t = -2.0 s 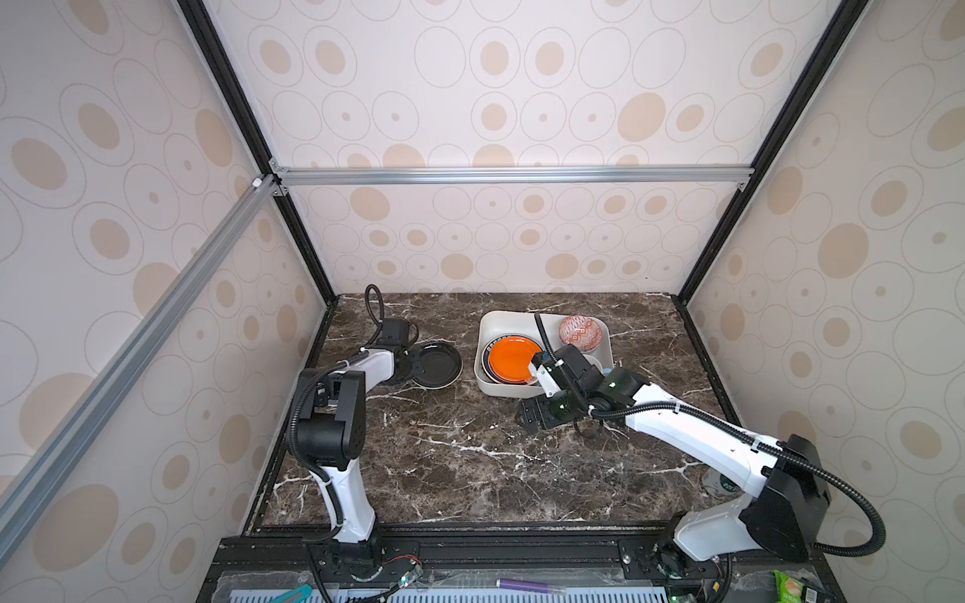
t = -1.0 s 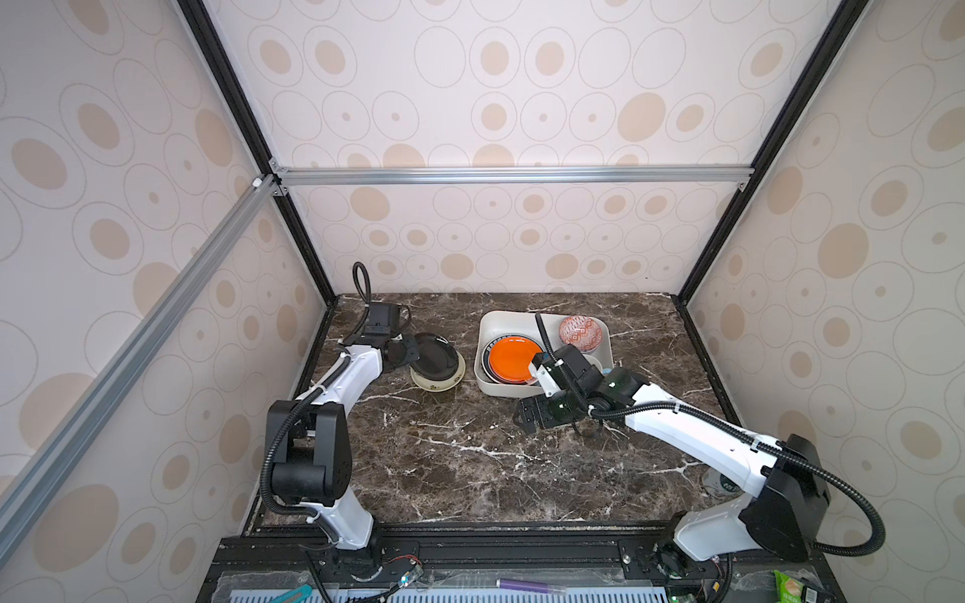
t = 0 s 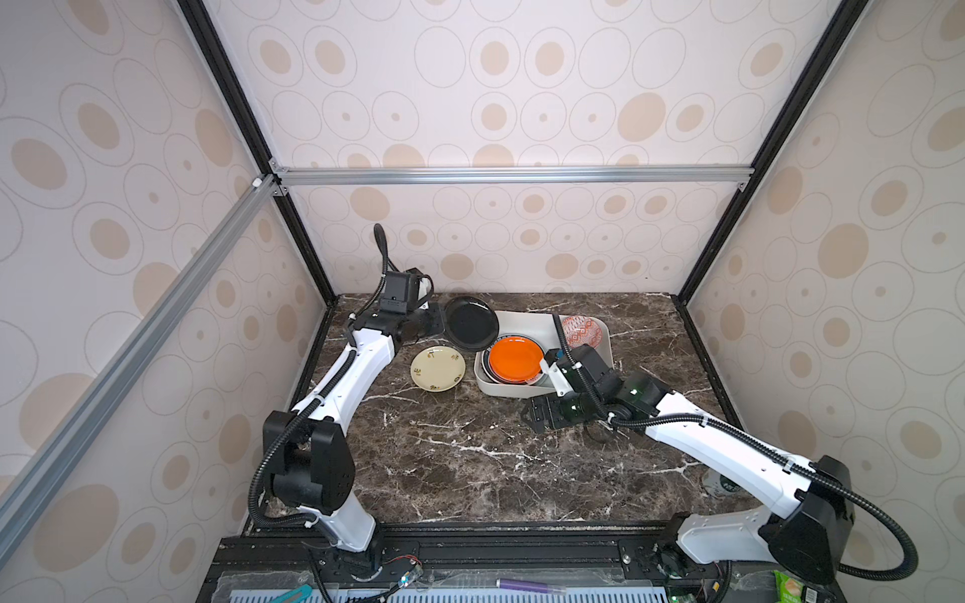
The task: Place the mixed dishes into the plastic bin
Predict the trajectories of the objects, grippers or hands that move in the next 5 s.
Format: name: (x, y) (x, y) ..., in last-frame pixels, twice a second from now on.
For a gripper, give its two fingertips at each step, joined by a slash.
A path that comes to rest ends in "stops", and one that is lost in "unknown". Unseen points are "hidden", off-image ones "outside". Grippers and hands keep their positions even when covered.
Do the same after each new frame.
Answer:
black plate: (470, 324) (513, 344) (520, 350) (519, 353) stops
robot's left gripper: (441, 320)/(442, 319) (486, 336)/(487, 336) (495, 341)/(496, 341) (495, 344)/(496, 344) (490, 347)/(499, 345) (426, 354)/(438, 350) (393, 380)/(413, 370) (403, 386)/(420, 377) (410, 382)/(421, 376) (421, 370)/(422, 370) (414, 366)/(415, 366)
robot's right gripper: (522, 417)/(558, 409) (539, 416)/(576, 408) (549, 419)/(587, 410) (547, 419)/(586, 411) (547, 420)/(585, 411) (537, 423)/(574, 414) (492, 411)/(526, 400) (491, 413)/(526, 401) (495, 411)/(530, 398) (500, 412)/(536, 400) (507, 418)/(542, 406)

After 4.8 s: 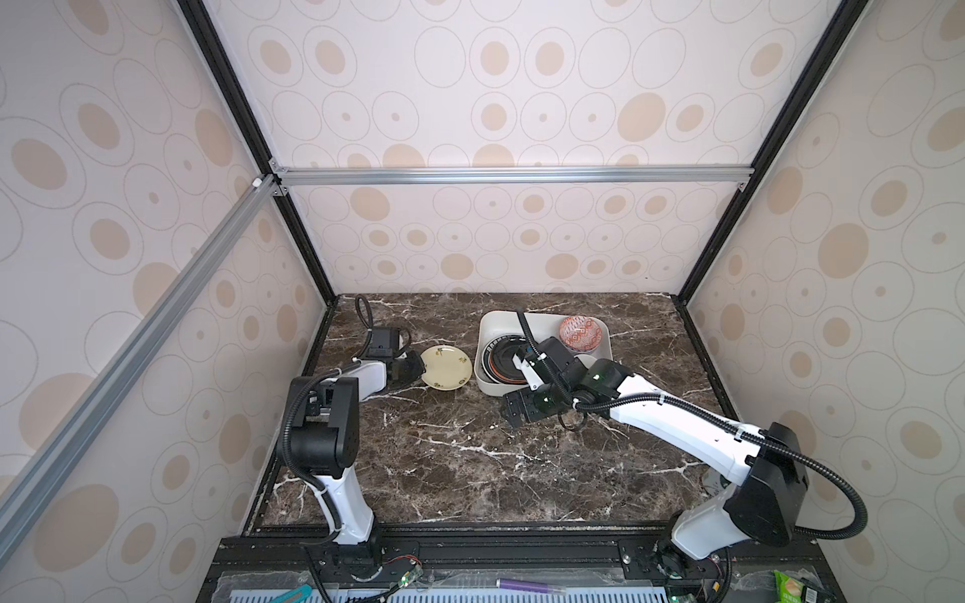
cream patterned plate: (445, 368) (431, 342) (440, 338) (493, 354) (518, 354) stops
robot's left gripper: (420, 370)/(421, 370) (405, 344)/(406, 344) (411, 338)/(412, 338) (467, 350)/(468, 350) (498, 348)/(499, 348) (503, 346)/(503, 346) (500, 346)/(501, 345) (491, 347)/(502, 346) (465, 334)/(500, 330) (418, 356)/(453, 353) (451, 354)/(472, 353)
robot's right gripper: (502, 413)/(537, 402) (510, 422)/(545, 410) (523, 424)/(558, 413) (540, 428)/(577, 417) (552, 425)/(591, 415) (565, 413)/(605, 407) (563, 415)/(602, 409) (563, 415)/(602, 409) (563, 410)/(603, 403) (593, 406)/(634, 405) (597, 414)/(639, 414)

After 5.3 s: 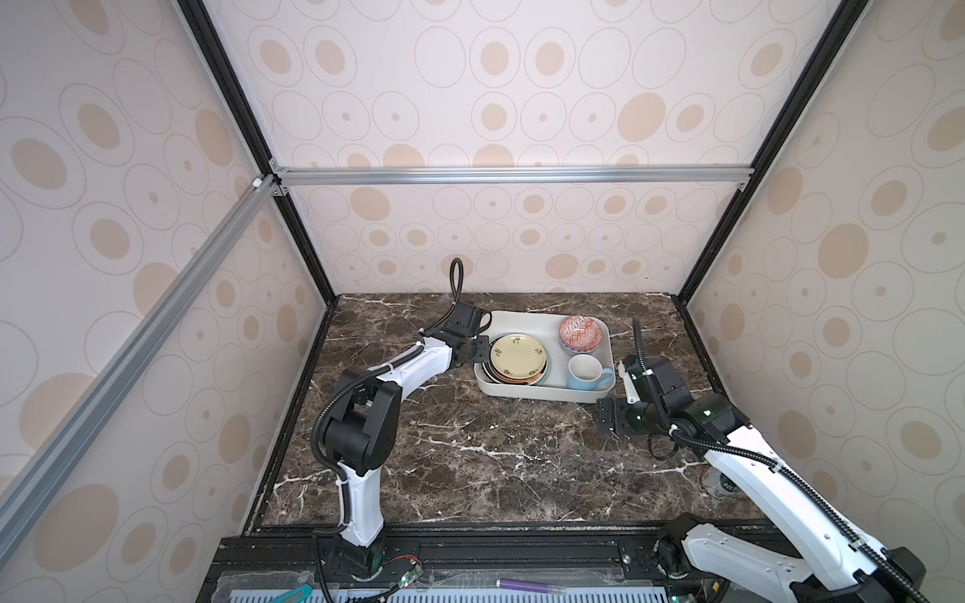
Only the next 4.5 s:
black plate: (516, 357) (509, 362) (502, 366) (496, 370) stops
cream patterned plate: (519, 356) (511, 360) (504, 363) (497, 367) stops
white plastic bin: (544, 357) (537, 361) (529, 364) (523, 366) stops
robot's left gripper: (464, 349)/(484, 349) (470, 358)/(476, 358) (469, 363)/(470, 363) (449, 372)/(450, 372) (419, 344)/(457, 344) (357, 383)/(399, 377) (338, 404)/(378, 392) (353, 382)/(392, 376) stops
robot's right gripper: (594, 415)/(636, 414) (594, 411)/(635, 412) (591, 412)/(632, 412) (588, 413)/(628, 413) (589, 409)/(629, 409) (610, 394)/(651, 397) (609, 390)/(648, 389) (611, 382)/(648, 382) stops

